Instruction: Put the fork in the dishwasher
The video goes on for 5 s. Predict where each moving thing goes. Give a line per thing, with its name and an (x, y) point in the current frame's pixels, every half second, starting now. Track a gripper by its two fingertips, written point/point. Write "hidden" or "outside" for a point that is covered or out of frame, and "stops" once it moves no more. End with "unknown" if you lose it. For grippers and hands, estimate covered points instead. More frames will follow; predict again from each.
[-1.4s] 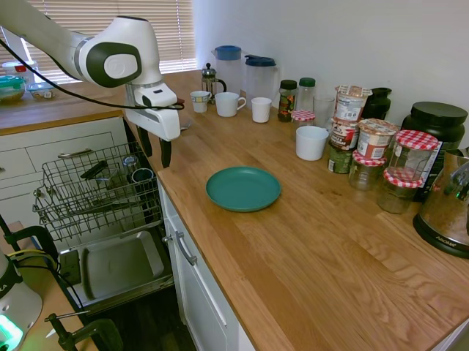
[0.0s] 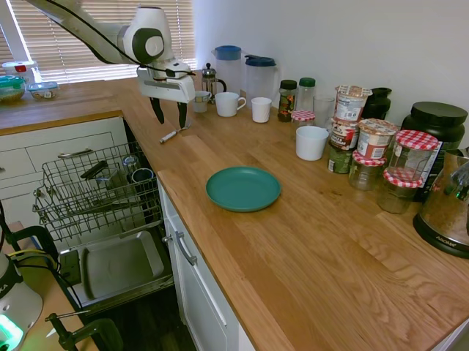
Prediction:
fork with white handle: (176, 132) (176, 132) (176, 132) (176, 132) (176, 132) (177, 132) (176, 132) (165, 130) (155, 129) (143, 129) (113, 140)
gripper: (183, 126)/(164, 123) (181, 127)/(163, 123) (184, 133)/(166, 128) (186, 135)/(168, 131) (186, 135)/(168, 131) (181, 135)/(170, 132) (179, 134)/(176, 133) (182, 129)/(181, 129) (164, 125)/(163, 125) (148, 129)/(148, 129) (108, 141)/(108, 140)

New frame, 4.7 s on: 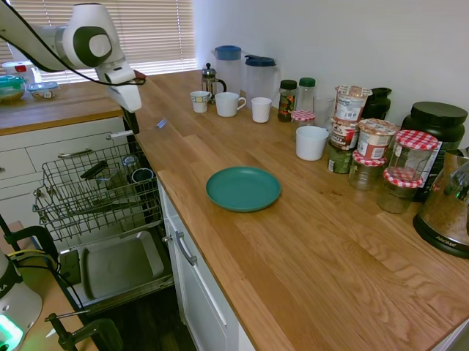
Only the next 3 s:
fork with white handle: (136, 130) (92, 149) (84, 164) (89, 176) (96, 189) (101, 198) (103, 206)
gripper: (136, 131)/(135, 131) (89, 149)/(89, 149) (83, 164)/(82, 163) (83, 182)/(83, 181) (93, 191)/(93, 190) (100, 199)/(99, 198) (101, 200)/(101, 200)

